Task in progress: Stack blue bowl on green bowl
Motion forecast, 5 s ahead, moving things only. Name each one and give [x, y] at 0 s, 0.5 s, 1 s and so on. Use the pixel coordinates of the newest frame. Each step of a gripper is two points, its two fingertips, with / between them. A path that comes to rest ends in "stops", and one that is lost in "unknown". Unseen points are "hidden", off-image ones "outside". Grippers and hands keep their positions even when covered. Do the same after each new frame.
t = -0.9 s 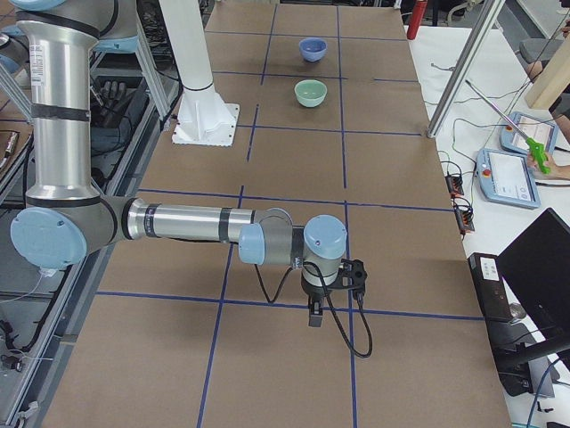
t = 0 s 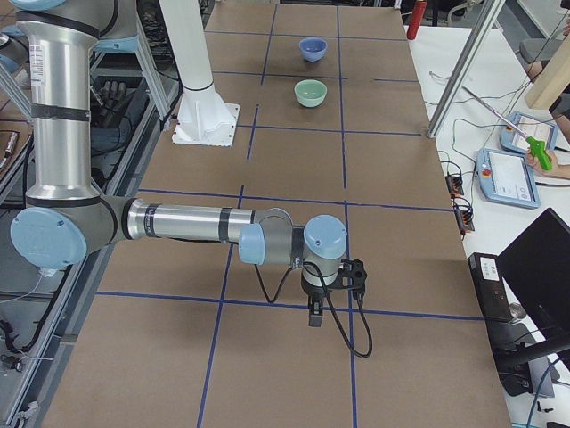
blue bowl: [313, 49] [313, 49] [313, 49] [313, 47] [315, 36] [318, 24] [320, 19] [319, 31] [318, 43] [316, 55] [313, 68]
left gripper: outside outside [315, 42]/[315, 37] [314, 44]/[314, 40] [316, 31]/[316, 28] [319, 19]/[319, 16] [320, 13]/[320, 11] [318, 25]/[318, 22] [315, 37]/[315, 34] [312, 49]/[312, 46] [310, 61]/[310, 58]

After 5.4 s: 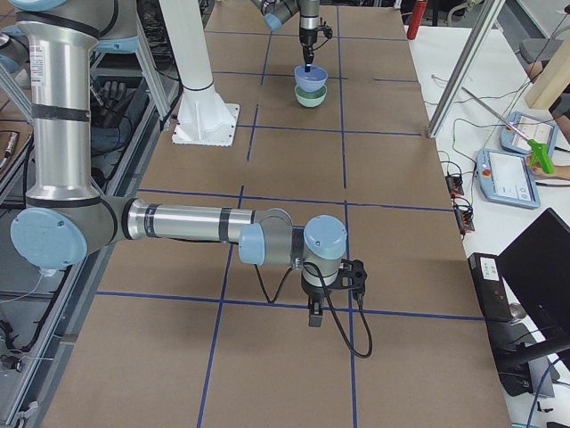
left gripper: [307, 71]/[307, 69] [311, 66]/[311, 63] [314, 61]/[314, 57] [317, 57]/[317, 53] outside outside outside outside outside outside outside

